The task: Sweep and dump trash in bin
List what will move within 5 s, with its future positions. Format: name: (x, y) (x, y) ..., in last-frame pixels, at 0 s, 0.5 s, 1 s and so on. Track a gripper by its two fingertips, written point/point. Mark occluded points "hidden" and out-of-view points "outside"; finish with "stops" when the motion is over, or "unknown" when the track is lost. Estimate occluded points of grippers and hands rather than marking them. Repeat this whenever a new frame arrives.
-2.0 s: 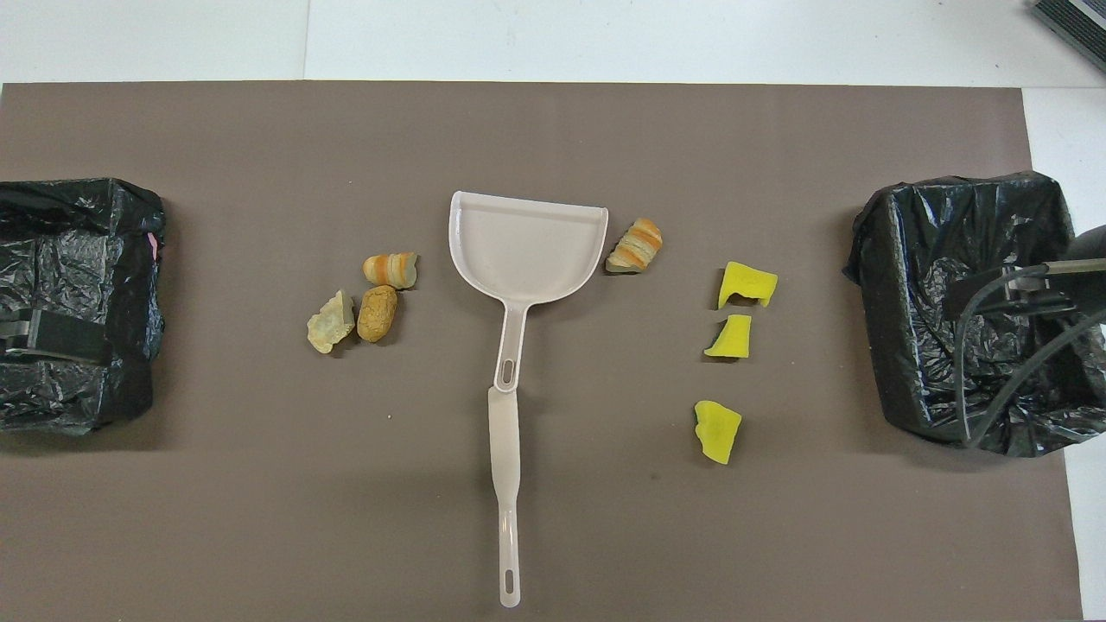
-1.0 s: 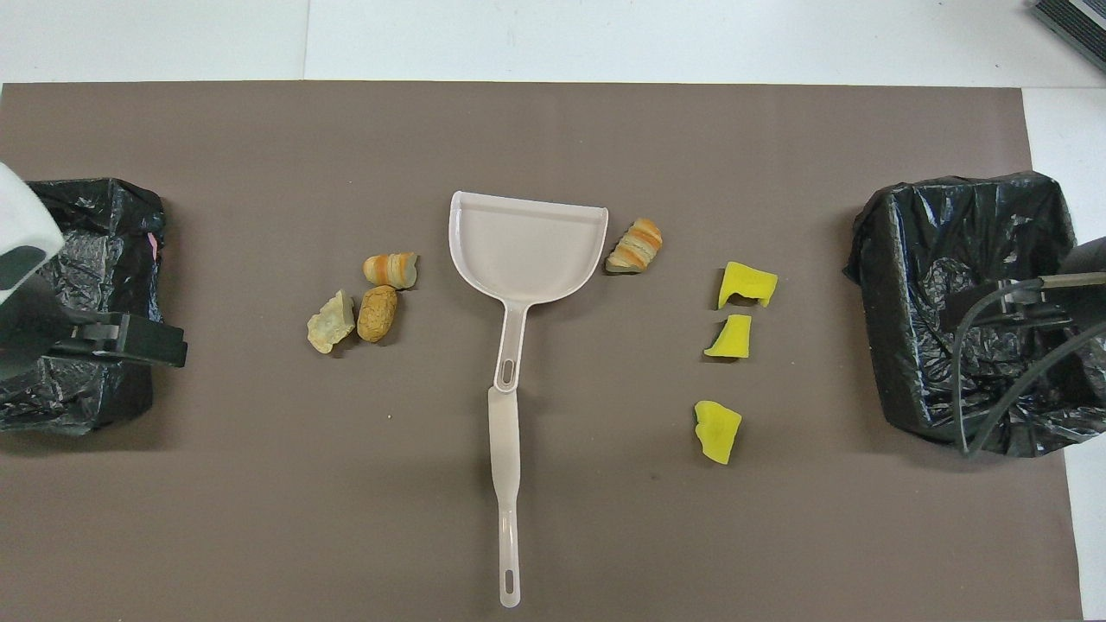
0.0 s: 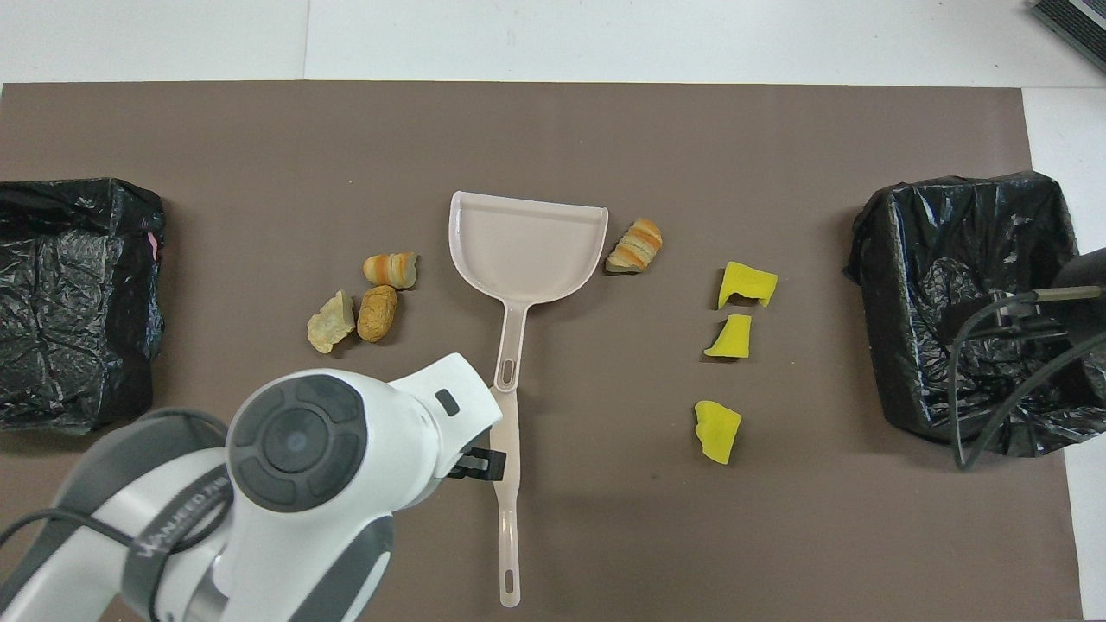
beige hand brush: (505, 494) (505, 494) (505, 494) (507, 494) (468, 470) (377, 417) (278, 343) (225, 270) (230, 264) (249, 273) (274, 294)
robot's left gripper: (483, 461)/(405, 449) (536, 523)/(468, 518) (541, 539)/(474, 535) (524, 538)/(490, 537) (504, 520)/(485, 520) (414, 481)/(393, 481) (276, 398)/(254, 396) (215, 321)/(195, 318) (219, 313)/(199, 311) (227, 315)/(207, 312) (265, 344)/(247, 340)
robot's right gripper: (1036, 329)/(945, 331) (1032, 340)/(941, 343) (1032, 343)/(941, 345) (1034, 343)/(943, 345) (1029, 339)/(937, 343) (892, 304)/(806, 305) (682, 314)/(605, 303) (572, 330)/(503, 316) (541, 338)/(487, 330) (533, 350)/(486, 347) (527, 342)/(505, 342)

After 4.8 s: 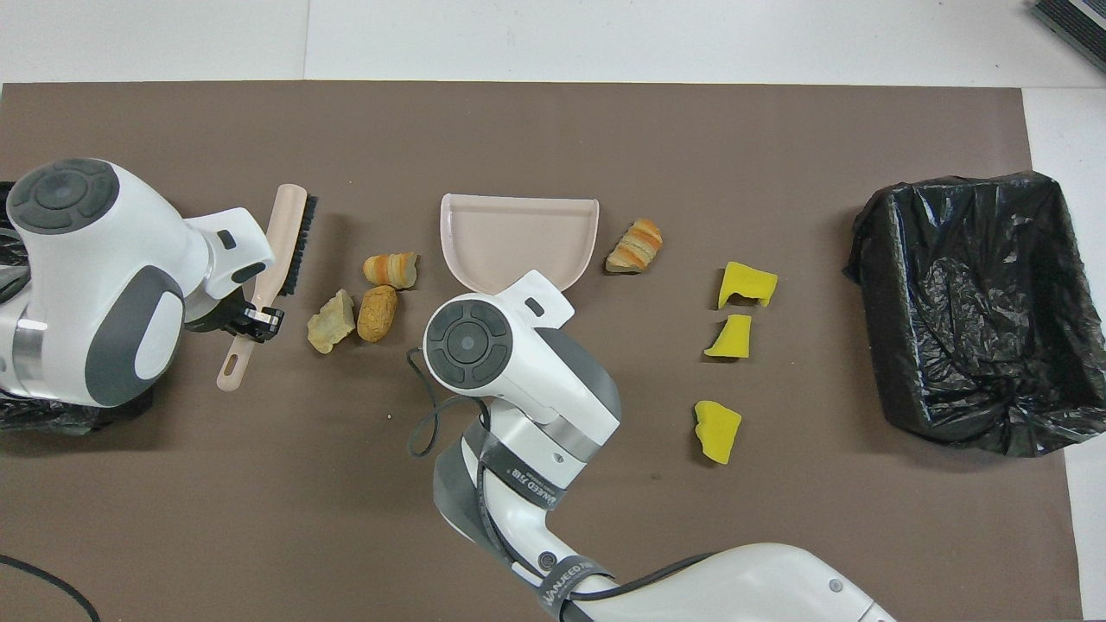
beige dustpan: (518, 264) (524, 240) (559, 222) (565, 256) (565, 303) (552, 318) (543, 328) (540, 327) (541, 325) (543, 308) (636, 258)
beige hand brush: (270, 285) (282, 306) (306, 330) (340, 326) (341, 314) (392, 341) (433, 363) (425, 338) (349, 293) (281, 282) (372, 406)
striped bread piece: (391, 270) (391, 270) (391, 270) (402, 271) (413, 272) (443, 276) (468, 279) (492, 286) (496, 284) (501, 266) (583, 215)
golden brown nugget: (377, 313) (377, 313) (383, 314) (407, 312) (420, 311) (453, 312) (481, 312) (533, 320) (544, 318) (548, 303) (638, 255)
pale bread chunk: (330, 321) (330, 321) (343, 324) (379, 334) (395, 338) (435, 347) (468, 356) (489, 361) (491, 357) (491, 339) (579, 296)
robot's left gripper: (257, 331)/(238, 327) (273, 351)/(254, 348) (297, 373)/(279, 372) (349, 377)/(331, 377) (317, 357)/(298, 357) (370, 384)/(352, 384) (457, 417)/(439, 416) (451, 393)/(432, 395) (346, 337)/(325, 339) (288, 343)/(269, 346) (387, 456)/(366, 458)
robot's right gripper: (522, 348)/(501, 347) (538, 325)/(516, 327) (607, 304)/(586, 314) (661, 295)/(647, 314) (677, 313)/(673, 335) (656, 315)/(656, 338) (638, 317)/(637, 339) (633, 316)/(633, 338) (635, 313)/(634, 335) (651, 290)/(648, 313) (757, 247)/(756, 271)

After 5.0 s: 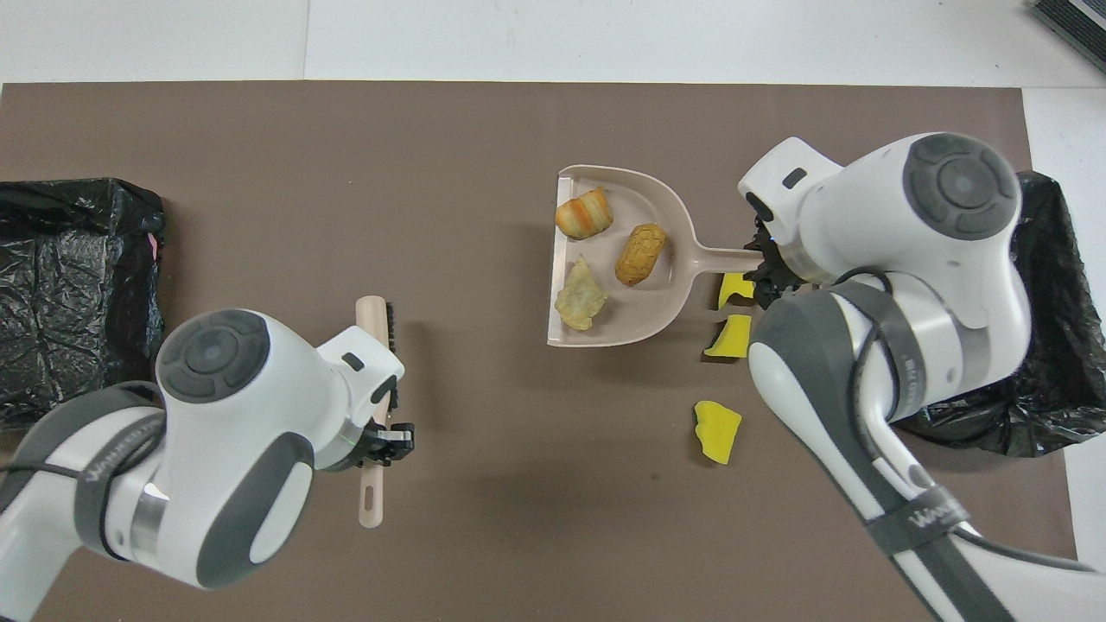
beige dustpan: (638, 257) (764, 228) (985, 264) (1044, 277) (1097, 292) (1089, 307) (1033, 290) (935, 260) (796, 223) (749, 222) (584, 224)
beige hand brush: (373, 408) (482, 451) (491, 465) (497, 468) (502, 472) (498, 475) stops
striped bread piece: (584, 214) (703, 182) (915, 216) (954, 233) (980, 248) (942, 252) (942, 252) hidden hidden hidden (942, 252)
golden brown nugget: (639, 254) (762, 226) (979, 263) (1009, 274) (1026, 286) (987, 297) hidden hidden hidden hidden (983, 297)
pale bread chunk: (581, 295) (698, 268) (917, 302) (952, 317) (973, 332) (928, 340) (928, 340) (928, 340) hidden hidden (928, 340)
robot's left gripper: (389, 457)/(368, 459) (506, 500)/(486, 502) (505, 507)/(486, 509) (516, 514)/(497, 515) (513, 514)/(495, 515) (518, 511)/(479, 514) (513, 475)/(447, 486) (417, 350)/(350, 376) (289, 307)/(216, 325) (175, 314)/(91, 322) (140, 309)/(46, 316)
robot's right gripper: (759, 246)/(758, 271) (937, 228)/(935, 254) outside outside outside outside outside (1007, 298)/(981, 313) (825, 308)/(799, 311) (644, 302)/(619, 300) (541, 307)/(518, 306)

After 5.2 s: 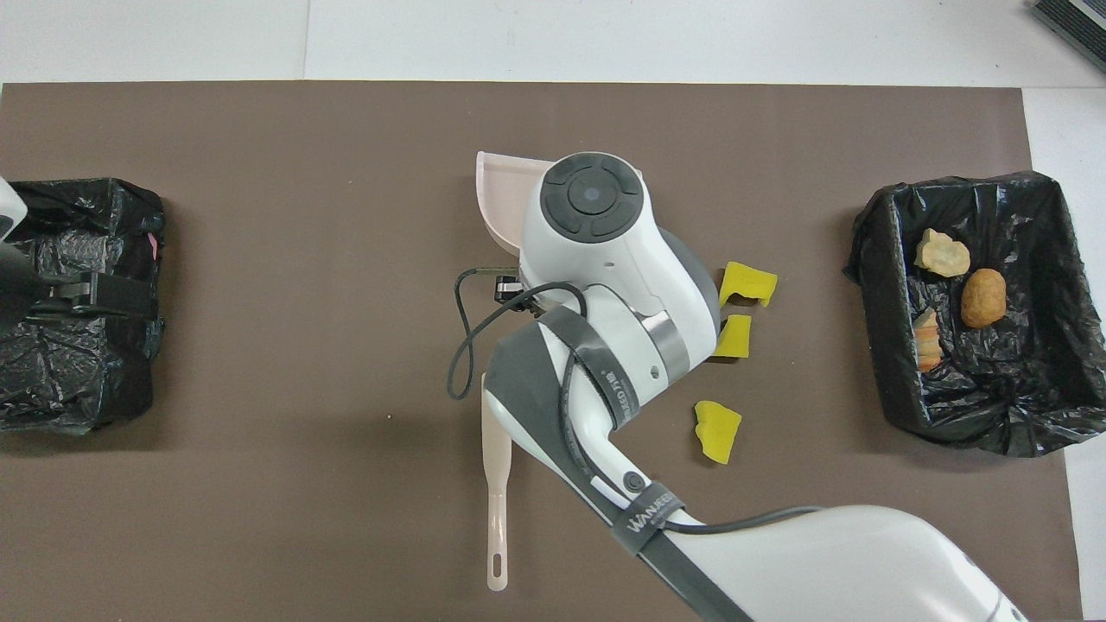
beige dustpan: (546, 226) (519, 219) stops
beige hand brush: (496, 479) (496, 479) (496, 479) (496, 479) (496, 479) (496, 479) (496, 479) (496, 479) (501, 477) (596, 443) (705, 454)
robot's left gripper: (141, 310)/(46, 317) (142, 313)/(48, 320) (126, 360)/(26, 366) (112, 371)/(9, 378) (113, 371)/(9, 377) (116, 371)/(12, 376) (117, 371)/(14, 376) (121, 372)/(17, 376) (121, 371)/(17, 376) (131, 333)/(28, 336) (305, 222)/(223, 222)
robot's right gripper: (529, 300)/(507, 299) (538, 284)/(485, 282) (564, 301)/(490, 300) (619, 369)/(544, 369) (599, 465)/(526, 466) (550, 511)/(480, 512) (534, 513)/(477, 515) (518, 511)/(486, 512) (510, 508)/(492, 509) (598, 480)/(578, 478) (713, 477)/(694, 469)

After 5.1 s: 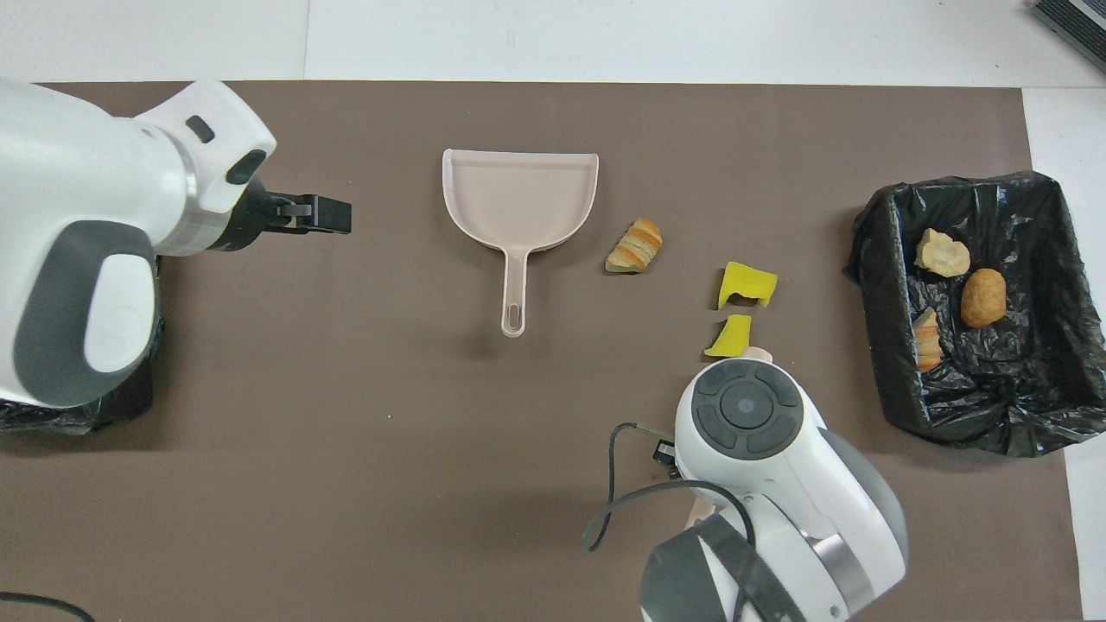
beige dustpan: (518, 219) (518, 219) (518, 219) (518, 219) (518, 219) (524, 218) (464, 224) (424, 258) (440, 281) (456, 299) (460, 302)
beige hand brush: (722, 456) (731, 484) (705, 424) (733, 375) (789, 347) (830, 307) (810, 306) (748, 330) (702, 340) (685, 320) (712, 270)
yellow notched scrap: (748, 283) (748, 283) (748, 280) (759, 251) (764, 237) (765, 241) (752, 248) (698, 263) (643, 289) (607, 307) (610, 306)
small yellow scrap: (731, 339) (731, 339) (726, 313) (731, 282) (750, 288) (750, 289) (745, 292) (707, 315) (660, 337) (630, 352) (631, 351)
yellow wedge-shaped scrap: hidden (722, 428) (690, 367) (693, 335) (693, 337) (693, 337) (691, 338) (674, 343) (628, 369) (596, 387) (596, 387)
robot's left gripper: (335, 219)/(255, 218) (479, 247)/(412, 239) (536, 272)/(471, 263) (542, 297)/(481, 287) (546, 306)/(493, 296) (507, 286)/(487, 279) (404, 281)/(388, 266) (324, 315)/(315, 296) (337, 328)/(331, 307) (359, 347)/(352, 323) (365, 358)/(346, 310)
robot's right gripper: (720, 483)/(701, 475) (726, 519)/(709, 509) (694, 448)/(678, 439) (732, 409)/(714, 403) (809, 372)/(790, 371) (863, 319)/(844, 325) (827, 325)/(810, 332) (751, 355)/(734, 360) (681, 382)/(664, 388) (732, 329)/(715, 336) (733, 279)/(721, 291)

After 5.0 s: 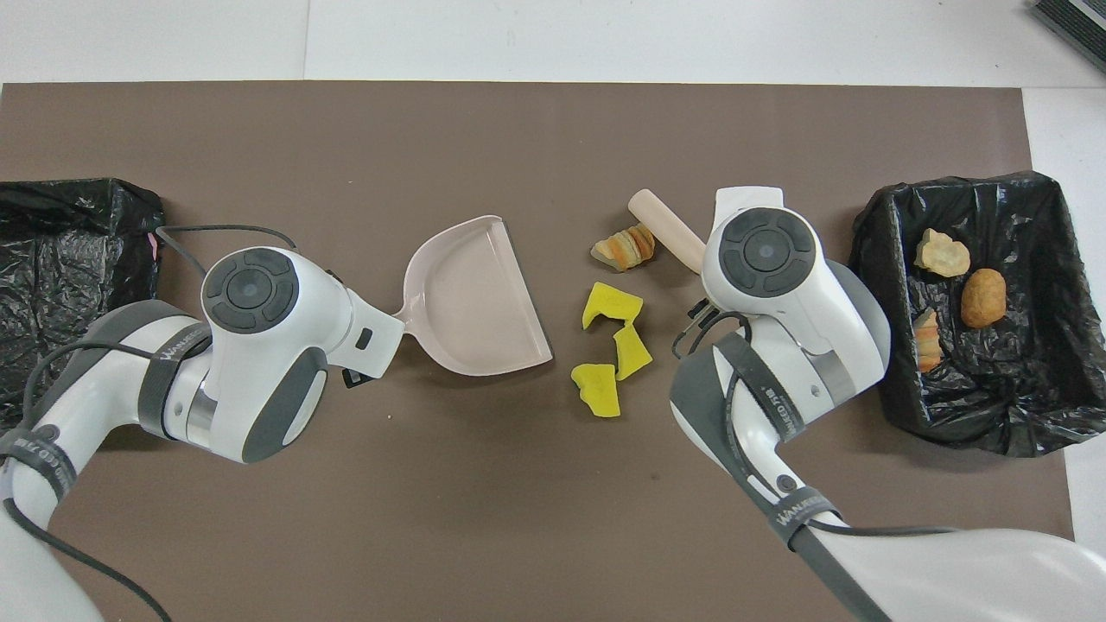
beige dustpan: (460, 302) (460, 301) (475, 307) stops
beige hand brush: (712, 270) (660, 299) (653, 302) (691, 314) (670, 394) (628, 441) (587, 426) (601, 391) (655, 323) (691, 313) (640, 348)
striped croissant piece: (624, 247) (572, 275) (570, 280) (576, 275) (577, 275) (577, 275) (577, 275) (574, 271) (563, 259) (562, 257) (555, 252)
yellow notched scrap: (610, 306) (608, 308) (600, 313) (615, 311) (617, 311) (617, 311) (616, 309) (614, 296) (607, 267) (607, 263) (593, 259)
small yellow scrap: (631, 351) (629, 351) (626, 349) (627, 358) (627, 359) (617, 356) (586, 343) (577, 326) (576, 310) stops
yellow wedge-shaped scrap: (596, 387) (596, 387) (596, 387) (596, 387) (596, 387) (591, 386) (578, 378) (580, 363) (591, 343) stops
robot's left gripper: (365, 357)/(347, 310) (361, 343)/(354, 323) (380, 345)/(374, 325) (380, 345)/(374, 324) (380, 345)/(374, 324) (379, 344)/(374, 324) (377, 344)/(372, 323) (377, 344)/(372, 323) (378, 344)/(372, 323) (379, 344)/(373, 323) (401, 350)/(395, 330)
robot's right gripper: (733, 279)/(720, 292) (686, 308)/(674, 321) (675, 318)/(662, 330) (710, 325)/(693, 331) (679, 418)/(661, 414) (613, 483)/(597, 475) (582, 447)/(565, 441) (585, 387)/(568, 383) (665, 343)/(646, 342) (691, 351)/(674, 354) (595, 386)/(578, 390)

